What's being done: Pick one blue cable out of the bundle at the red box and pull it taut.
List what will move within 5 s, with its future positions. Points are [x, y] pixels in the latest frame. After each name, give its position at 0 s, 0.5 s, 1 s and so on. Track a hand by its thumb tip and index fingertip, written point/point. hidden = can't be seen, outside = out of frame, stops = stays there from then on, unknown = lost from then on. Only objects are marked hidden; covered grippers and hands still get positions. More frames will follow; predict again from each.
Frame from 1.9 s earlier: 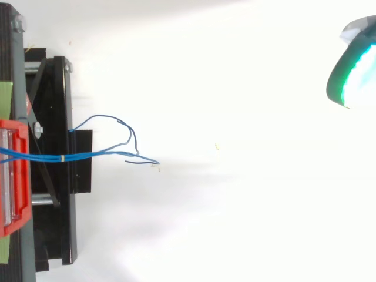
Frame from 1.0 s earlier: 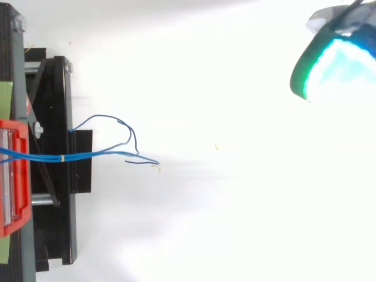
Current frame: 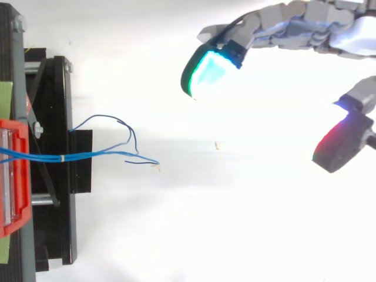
blue cable with hooked end: [91, 155] [91, 155] [91, 155] [91, 155] [91, 155] [91, 158] [90, 163] [91, 152] stops
blue cable with looped end: [91, 147] [91, 147] [91, 147] [91, 147] [91, 147] [91, 151] [91, 159] [87, 140] [88, 140] [89, 142] [90, 143]
blue cable with bent end: [85, 155] [85, 155] [85, 155] [85, 155] [85, 155] [85, 160] [85, 169] [84, 150] stops
robot hand with glowing fingertips: [309, 156]/[201, 96] [277, 126]/[186, 76] [182, 135]/[113, 99] [161, 150]/[95, 119] [139, 165]/[77, 139] [130, 182]/[69, 159] [129, 201]/[69, 180] [104, 207]/[54, 190] [100, 205]/[50, 189] [99, 192]/[54, 176] [101, 176]/[62, 160]

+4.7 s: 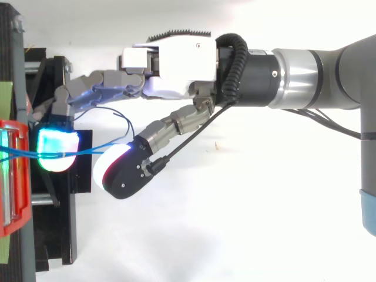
blue cable with hooked end: [91, 153] [91, 153] [91, 153] [92, 152] [94, 150] [94, 151] [93, 152] [96, 155] [99, 157] [103, 157] [108, 156]
blue cable with looped end: [89, 143] [90, 144] [90, 144] [92, 144] [94, 143] [95, 146] [95, 148] [98, 150] [100, 153] [103, 154] [107, 155]
blue cable with bent end: [85, 152] [85, 153] [85, 153] [86, 152] [88, 151] [88, 155] [89, 159] [90, 163] [92, 166] [95, 167] [99, 169]
small yellow band: [63, 155] [63, 155] [63, 155] [64, 155] [65, 153] [65, 155] [65, 156] [69, 159] [72, 162] [81, 163] [90, 164]
robot hand with glowing fingertips: [100, 183]/[57, 167] [102, 172]/[65, 156] [92, 170]/[68, 159] [93, 170]/[69, 160] [95, 171]/[70, 158] [91, 169]/[69, 160] [88, 167]/[68, 162] [95, 174]/[75, 165] [103, 182]/[82, 169] [112, 187]/[92, 170] [122, 192]/[102, 172]

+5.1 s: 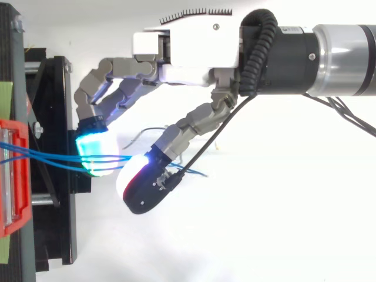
blue cable with hooked end: [111, 156] [113, 154] [112, 156] [114, 155] [115, 154] [116, 154] [117, 154] [117, 154] [120, 154] stops
blue cable with looped end: [111, 155] [113, 153] [114, 153] [111, 156] [112, 157] [115, 157] [97, 167] [94, 167] [92, 167] [88, 165] [85, 161]
blue cable with bent end: [103, 169] [104, 168] [103, 171] [100, 183] [100, 186] [103, 183] [95, 190] [93, 191] [91, 190] [89, 190] [87, 190]
small yellow band: [92, 164] [94, 164] [94, 168] [88, 181] [86, 185] [87, 183] [79, 187] stops
robot hand with glowing fingertips: [122, 194]/[103, 172] [105, 180]/[104, 171] [108, 185]/[107, 172] [112, 189]/[111, 170] [115, 192]/[112, 170] [118, 194]/[112, 170] [122, 194]/[110, 170] [113, 192]/[110, 171] [106, 187]/[108, 172] [97, 178]/[106, 172] [95, 177]/[107, 172]

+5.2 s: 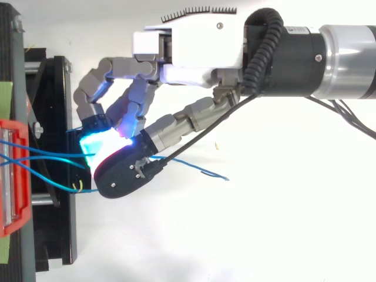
blue cable with hooked end: [122, 155] [125, 151] [128, 145] [122, 153] [120, 162] [118, 164] stops
blue cable with looped end: [83, 159] [84, 144] [81, 127] [79, 132] [81, 123] stops
blue cable with bent end: [86, 189] [85, 182] [76, 179] [73, 200] [74, 200] [74, 200] stops
small yellow band: [78, 187] [80, 180] [83, 180] [75, 204] [75, 204] [74, 205] [72, 207] stops
robot hand with glowing fingertips: [96, 178]/[107, 172] [111, 173]/[121, 166] [128, 166]/[137, 161] [133, 171]/[137, 164] [132, 183]/[131, 174] [142, 183]/[142, 175] [146, 184]/[145, 176] stops

